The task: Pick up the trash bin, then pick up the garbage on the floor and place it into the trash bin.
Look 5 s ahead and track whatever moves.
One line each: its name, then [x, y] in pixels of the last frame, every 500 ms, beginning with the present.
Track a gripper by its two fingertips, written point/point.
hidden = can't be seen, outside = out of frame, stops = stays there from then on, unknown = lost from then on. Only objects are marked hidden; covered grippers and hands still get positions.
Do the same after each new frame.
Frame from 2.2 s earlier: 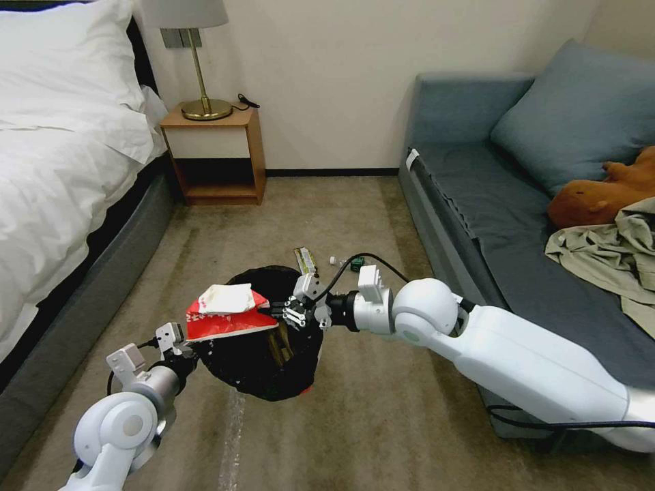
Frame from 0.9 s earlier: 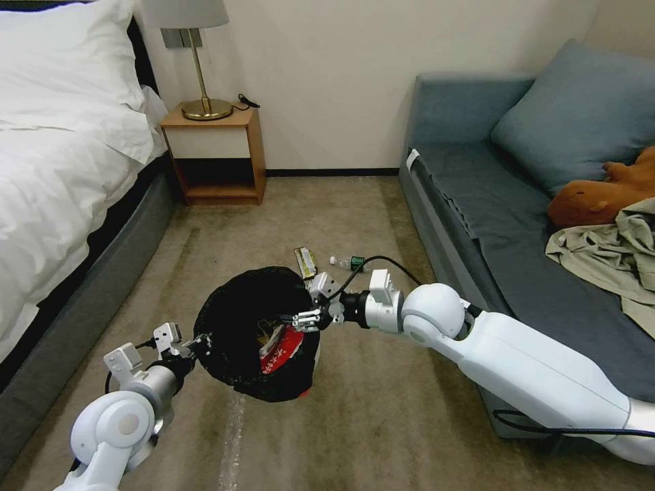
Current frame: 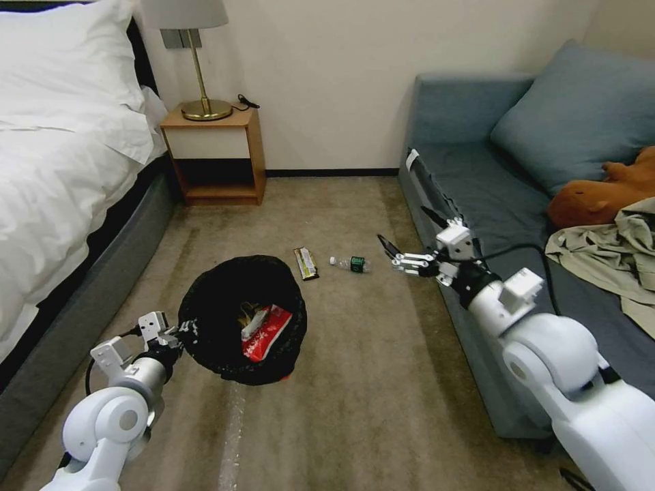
trash bin with black liner: [244, 320] [237, 316] [236, 310] stops
red and white tissue packet: [265, 332] [259, 328] [259, 322] stops
plastic bottle with green label: [351, 264] [351, 264] [351, 264] [351, 264] [351, 264] [351, 273] [352, 284] [354, 305] [357, 334] [360, 366] [362, 378]
yellow snack wrapper: [306, 263] [306, 263] [306, 263] [306, 263] [306, 263] [305, 272] [303, 283] [302, 304] [301, 332] [300, 363] [300, 375]
robot's left gripper: [198, 316]/[199, 316] [191, 312]/[192, 311] [189, 306]/[190, 305] stops
robot's right gripper: [424, 209]/[380, 238] [461, 250]/[411, 271] [467, 286]/[417, 302] [465, 293]/[416, 309] [467, 294]/[417, 311] [467, 295]/[417, 313] [466, 298]/[416, 316] [463, 300]/[414, 318] [461, 300]/[413, 319] [456, 299]/[408, 319] [446, 280]/[407, 307]

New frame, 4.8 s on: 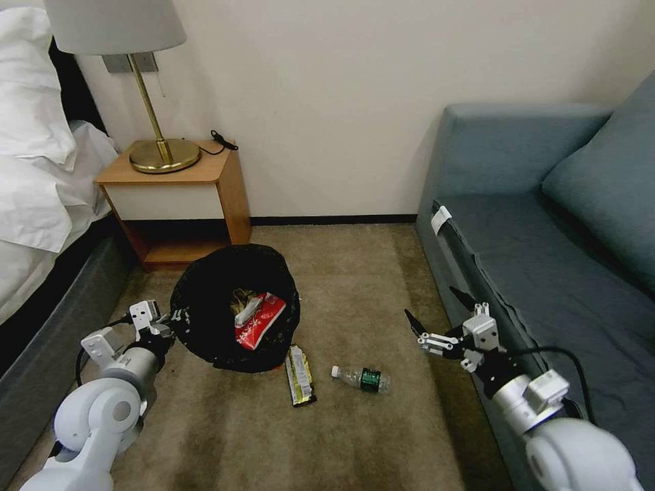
trash bin with black liner: [235, 308] [231, 309] [228, 310] [227, 309] [223, 306] [220, 303] [217, 301] [214, 302] [213, 302] [213, 303] [216, 307]
red and white tissue packet: [259, 320] [253, 321] [249, 322] [247, 321] [245, 319] [242, 315] [239, 313] [237, 314] [236, 314] [236, 314] [239, 319]
plastic bottle with green label: [362, 378] [362, 377] [362, 376] [362, 376] [362, 376] [362, 376] [362, 376] [362, 376] [362, 376] [361, 367] [366, 321]
robot's left gripper: [190, 303]/[191, 303] [185, 304]/[185, 303] [183, 304]/[184, 304] [179, 304]/[180, 303] [178, 300]/[179, 300] [175, 298]/[175, 297] [170, 297]/[171, 297] stops
robot's right gripper: [454, 290]/[409, 313] [433, 281]/[402, 312] [396, 301]/[375, 334] [360, 330]/[350, 361] [365, 341]/[358, 369] [367, 356]/[362, 383] [357, 362]/[353, 390] [362, 366]/[358, 394] [364, 369]/[360, 391] [363, 372]/[361, 380] [368, 330]/[366, 336]

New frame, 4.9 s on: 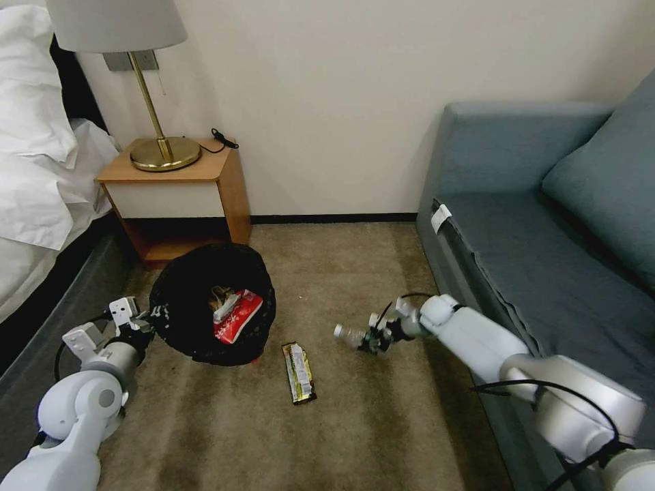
trash bin with black liner: [214, 304] [223, 319] [233, 324] [243, 328] [246, 330] [247, 330] [242, 327] [234, 323] [217, 314] [208, 296] [199, 293]
red and white tissue packet: [237, 316] [246, 330] [255, 335] [264, 340] [269, 342] [271, 343] [266, 339] [258, 334] [243, 326] [234, 309] [224, 306]
plastic bottle with green label: [361, 340] [387, 245] [311, 232] [235, 218] [212, 255] [206, 297] [218, 305] [225, 324] [214, 325] [203, 306] [193, 302]
robot's left gripper: [169, 300]/[169, 300] [179, 313]/[180, 312] [192, 316]/[192, 315] [202, 321]/[203, 321] [204, 326]/[205, 325] [205, 325]/[206, 325] [202, 323]/[203, 323] [198, 323]/[199, 323] [173, 314]/[173, 313] [165, 293]/[166, 293] [152, 290]/[153, 290]
robot's right gripper: [363, 342]/[362, 348] [388, 249]/[384, 254] [324, 201]/[318, 206] [234, 209]/[228, 216] [203, 277]/[197, 286] [201, 304]/[196, 314] [218, 298]/[204, 324] [227, 282]/[203, 325] [255, 238]/[229, 277] [302, 232]/[274, 261] [329, 290]/[307, 315]

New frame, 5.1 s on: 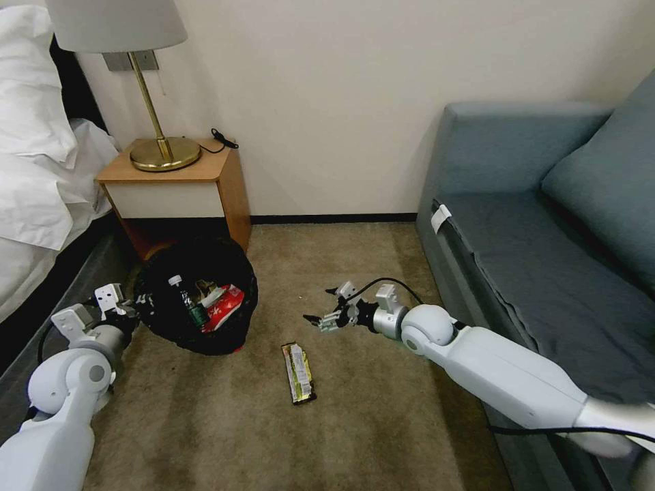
trash bin with black liner: [196, 296] [199, 307] [196, 310] [194, 310] [193, 311] [193, 311] [194, 312] [194, 314] stops
red and white tissue packet: [221, 308] [222, 320] [220, 322] [218, 322] [218, 323] stops
plastic bottle with green label: [190, 304] [191, 315] [189, 317] [187, 317] [186, 318] stops
robot's left gripper: [152, 292]/[153, 292] [153, 301]/[154, 301] [153, 304]/[154, 303] [150, 304]/[151, 304] [150, 304]/[151, 304] [150, 305]/[151, 304] [151, 306]/[152, 306] [151, 307]/[152, 307] stops
robot's right gripper: [328, 293]/[306, 319] [330, 323]/[312, 350] [327, 346]/[308, 370] [313, 370]/[291, 388] [319, 374]/[297, 390] [320, 376]/[299, 392] [314, 378]/[292, 396] [305, 379]/[283, 398] [305, 383]/[287, 400] [299, 388]/[292, 394] [297, 387]/[297, 387]

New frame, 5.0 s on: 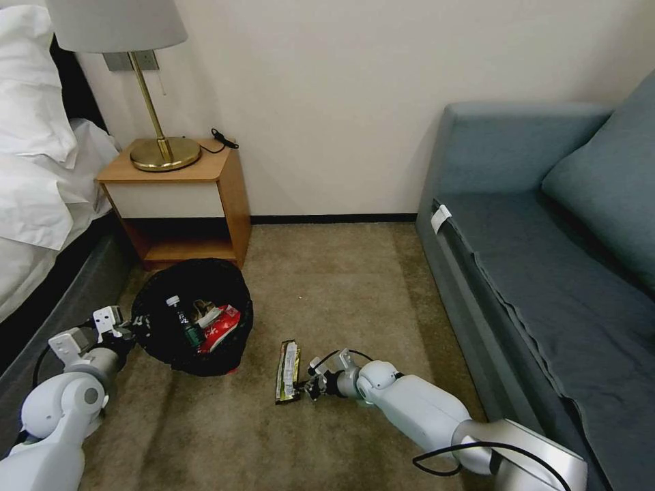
trash bin with black liner: [193, 317] [195, 312] [210, 317] [225, 323] [235, 325] [236, 323] [236, 320] [235, 317] [234, 316] [232, 316] [229, 317]
red and white tissue packet: [218, 328] [220, 324] [234, 329] [248, 334] [257, 337] [258, 334] [259, 332] [258, 330] stops
plastic bottle with green label: [186, 323] [189, 319] [205, 325] [220, 330] [230, 333] [231, 331] [231, 328] [230, 326] [229, 325] stops
yellow snack wrapper: [288, 372] [309, 333] [317, 271] [326, 208] [311, 185] [263, 220] [221, 255] [222, 286] [234, 315] [242, 313] [240, 314]
robot's left gripper: [150, 311]/[151, 311] [153, 307]/[154, 307] [165, 311]/[166, 311] [184, 319]/[185, 318] [196, 320]/[197, 320] [197, 319]/[198, 319] [195, 316]/[196, 316] [195, 315]/[196, 315] [194, 314]/[195, 314] [191, 314]/[192, 314] [187, 316]/[187, 315]
robot's right gripper: [297, 387]/[297, 387] [313, 348]/[313, 348] [360, 282]/[360, 282] [364, 206]/[364, 206] [290, 215]/[290, 215] [245, 269]/[245, 269] [240, 294]/[240, 294] [239, 318]/[239, 318] [239, 310]/[234, 327] [278, 242]/[255, 280] [368, 191]/[329, 223]

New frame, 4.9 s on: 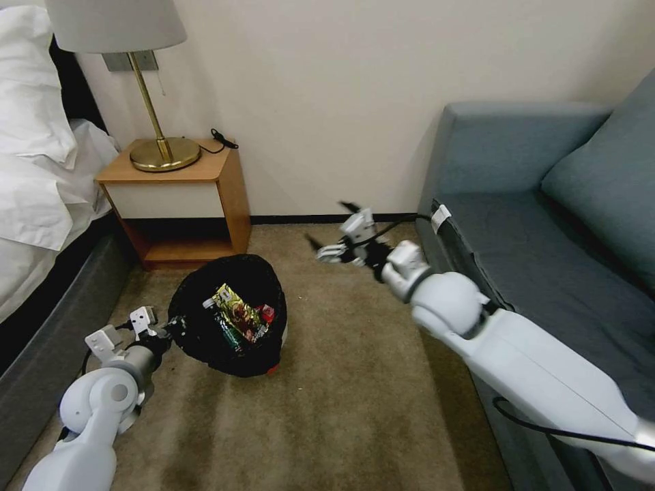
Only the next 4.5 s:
trash bin with black liner: [228, 316] [230, 322] [229, 331] [227, 340] [228, 344] [227, 349] stops
red and white tissue packet: [253, 326] [255, 332] [253, 341] [248, 349] [248, 354] [244, 358] stops
plastic bottle with green label: [224, 326] [225, 332] [223, 342] [219, 350] [220, 355] stops
yellow snack wrapper: [239, 313] [241, 320] [239, 329] [234, 338] [234, 342] stops
robot's left gripper: [187, 314]/[188, 314] [188, 320]/[189, 320] [188, 324]/[189, 324] [184, 343]/[184, 343] [187, 350]/[187, 350] [180, 356]/[192, 347] [165, 354]/[198, 333] [169, 309]/[208, 301] [168, 300]/[209, 295] [149, 302]/[198, 298]
robot's right gripper: [349, 200]/[313, 233] [430, 197]/[383, 221] [454, 249]/[405, 262] [454, 276]/[403, 286] [453, 291]/[402, 302] [453, 293]/[401, 304] [457, 295]/[405, 306] [458, 298]/[406, 308] [465, 305]/[411, 315] [478, 306]/[423, 314]

